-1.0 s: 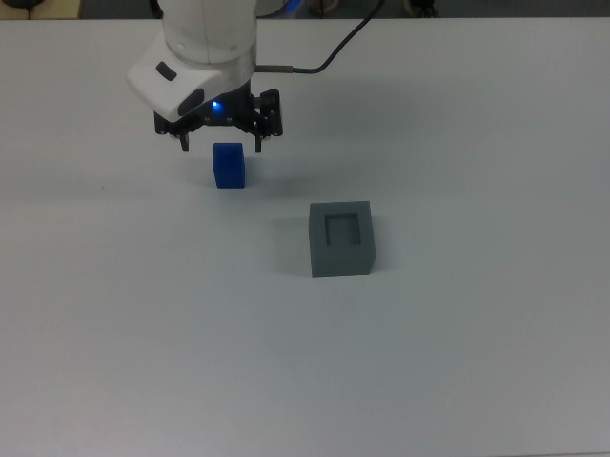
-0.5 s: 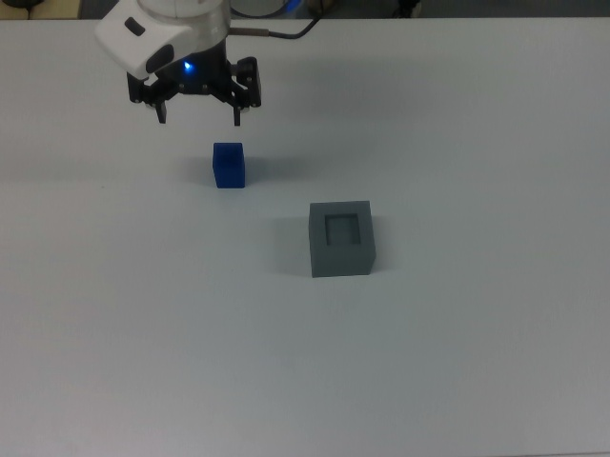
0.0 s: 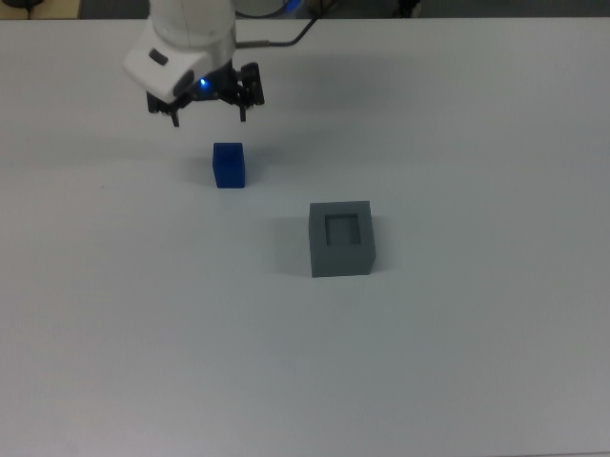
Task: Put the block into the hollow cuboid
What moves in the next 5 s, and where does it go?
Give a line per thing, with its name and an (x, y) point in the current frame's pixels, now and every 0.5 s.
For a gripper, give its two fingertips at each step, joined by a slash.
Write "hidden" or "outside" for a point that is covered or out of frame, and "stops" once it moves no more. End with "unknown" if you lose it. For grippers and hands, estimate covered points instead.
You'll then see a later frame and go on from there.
blue block: (229, 165) (229, 165) (226, 166) (228, 170) (244, 183) (293, 213) (337, 218) (344, 220) (342, 220) (342, 219) (343, 225)
gripper: (181, 122)/(241, 117) (195, 146)/(250, 140) (201, 157)/(245, 152) (210, 159)/(239, 155) (223, 165)/(257, 162) (276, 201)/(311, 200) (322, 203)/(357, 201) (328, 205)/(361, 202) (326, 204)/(359, 201) (325, 202)/(358, 200) (310, 199)/(371, 195)

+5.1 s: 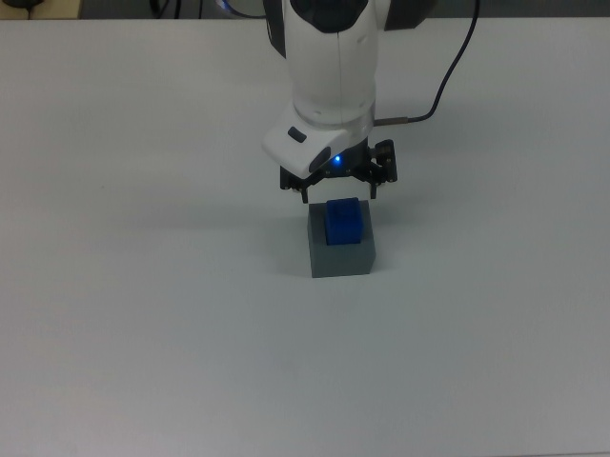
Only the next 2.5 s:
gripper: (310, 198)/(372, 193) (271, 175)/(332, 171) (210, 170)/(273, 173) (203, 170)/(266, 172) stops

